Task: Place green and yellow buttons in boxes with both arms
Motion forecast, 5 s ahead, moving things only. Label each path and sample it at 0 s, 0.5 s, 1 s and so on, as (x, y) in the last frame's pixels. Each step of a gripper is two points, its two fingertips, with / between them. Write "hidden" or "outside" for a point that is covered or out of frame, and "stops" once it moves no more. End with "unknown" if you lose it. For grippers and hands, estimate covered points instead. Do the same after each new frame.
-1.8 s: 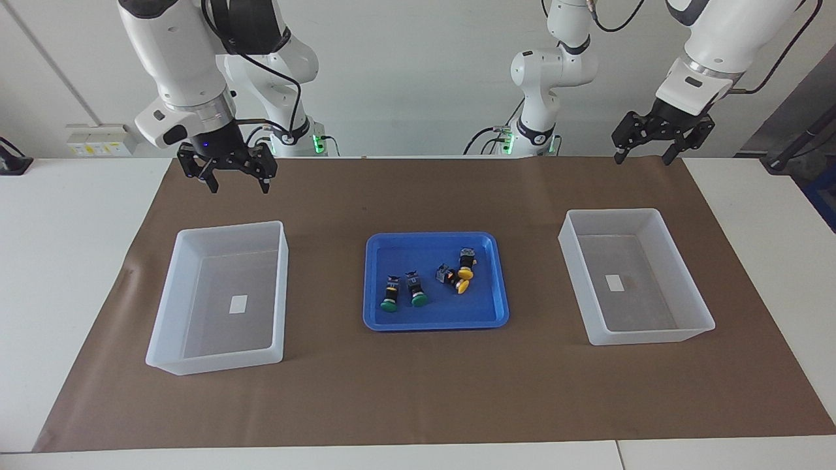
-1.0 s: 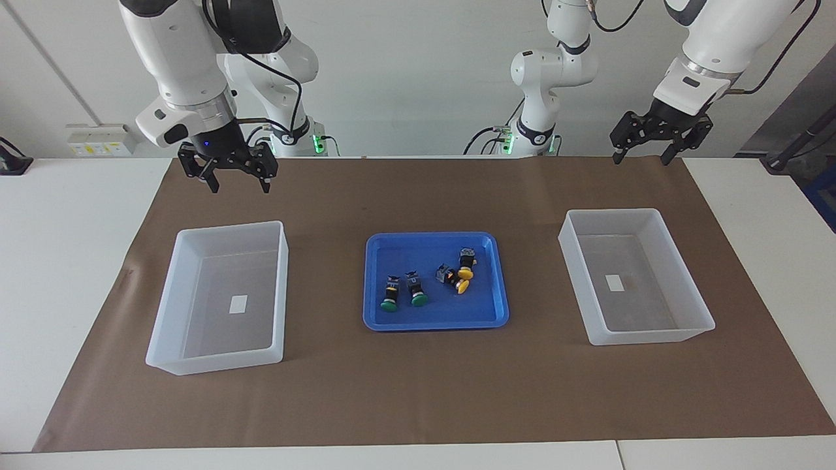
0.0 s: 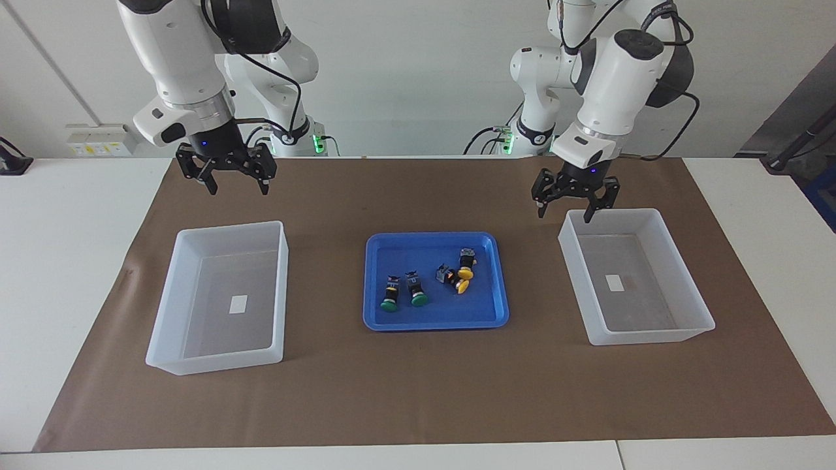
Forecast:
green push button: (391, 294) (391, 294) (391, 294) (391, 294) (391, 294) (391, 294) (391, 294) (386, 292) (330, 284) (243, 299) (225, 319)
yellow push button: (466, 264) (466, 264) (466, 264) (466, 264) (466, 264) (495, 260) (580, 250) (625, 261) (620, 266) (614, 268) (613, 266)
robot's left gripper: (542, 216)/(585, 221) (488, 247)/(526, 254) (454, 254)/(488, 262) (448, 257)/(481, 265) (458, 262)/(475, 266) (484, 260)/(501, 263) (567, 241)/(585, 240) (635, 261)/(649, 256) (613, 266)/(627, 261) (611, 265)/(638, 257) (589, 256)/(618, 243)
robot's right gripper: (216, 191)/(263, 191) (226, 204)/(274, 203) (278, 245)/(322, 243) (319, 284)/(360, 284) (363, 292)/(396, 292) (376, 295)/(400, 295) (377, 295)/(400, 296) (387, 293)/(400, 293) (327, 280)/(341, 281) (238, 295)/(253, 295) (221, 317)/(235, 317)

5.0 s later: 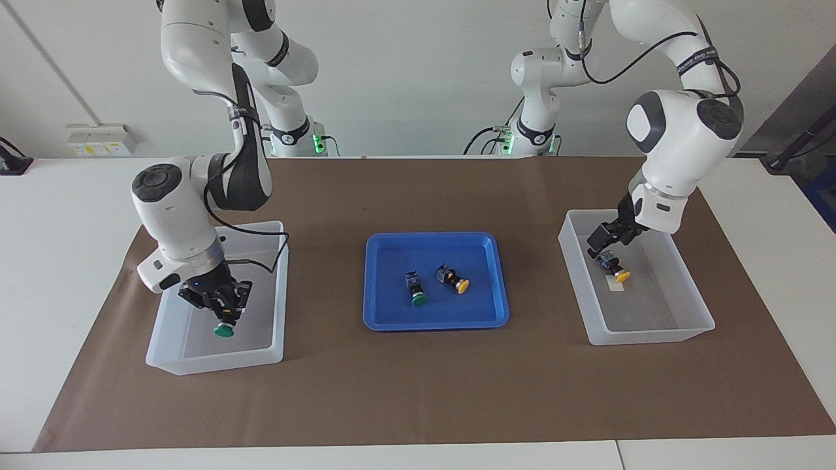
green push button: (226, 319) (216, 330) (216, 336) stops
green push button: (415, 289) (415, 289) (415, 289) (415, 289) (415, 289) (415, 289) (415, 289) (415, 289) (395, 289) (354, 290) (290, 298)
yellow push button: (453, 279) (453, 279) (453, 279) (453, 279) (460, 278) (519, 269) (613, 255) (638, 261) (614, 269) (605, 273) (600, 275)
robot's left gripper: (594, 255)/(624, 243) (513, 269)/(532, 248) (452, 279)/(470, 256) (435, 282)/(454, 260) (441, 276)/(449, 268) (493, 270)/(501, 262) (593, 246)/(601, 239) (619, 252)/(629, 247) (599, 258)/(609, 255) (593, 262)/(604, 260) (595, 256)/(626, 252)
robot's right gripper: (222, 316)/(236, 316) (211, 327)/(225, 327) (208, 338)/(222, 338) (199, 332)/(238, 331) (192, 290)/(237, 289) (276, 294)/(319, 291) (362, 293)/(401, 286) (395, 290)/(431, 284) (400, 292)/(423, 288) (373, 291)/(386, 291) (282, 296)/(297, 297)

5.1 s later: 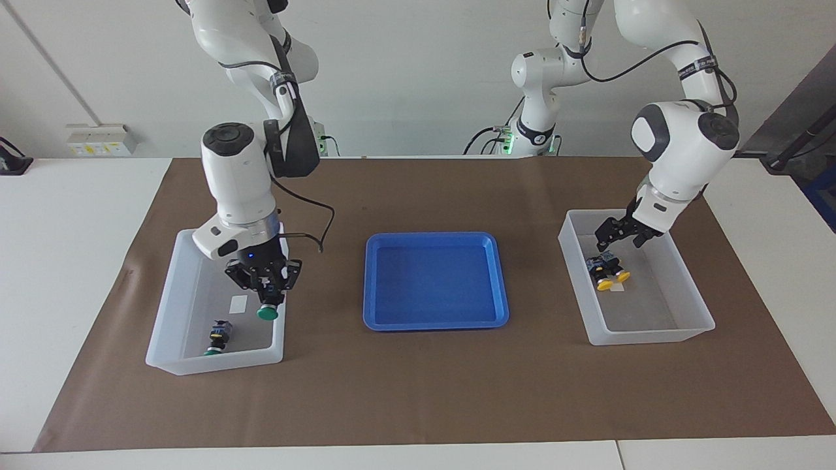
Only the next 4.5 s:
green push button: (269, 302) (232, 320) (240, 334) stops
robot's left gripper: (602, 250)/(636, 246) (611, 223)/(651, 222) (597, 198)/(638, 198) (607, 177)/(651, 177) (619, 166)/(663, 166) stops
robot's right gripper: (265, 300)/(280, 300) (228, 317)/(243, 317) (237, 333)/(251, 333) (230, 333)/(245, 333) (221, 332)/(250, 332) (204, 316)/(247, 316) (189, 244)/(236, 246) (189, 201)/(236, 203) (194, 200)/(241, 202) (199, 199)/(245, 200)

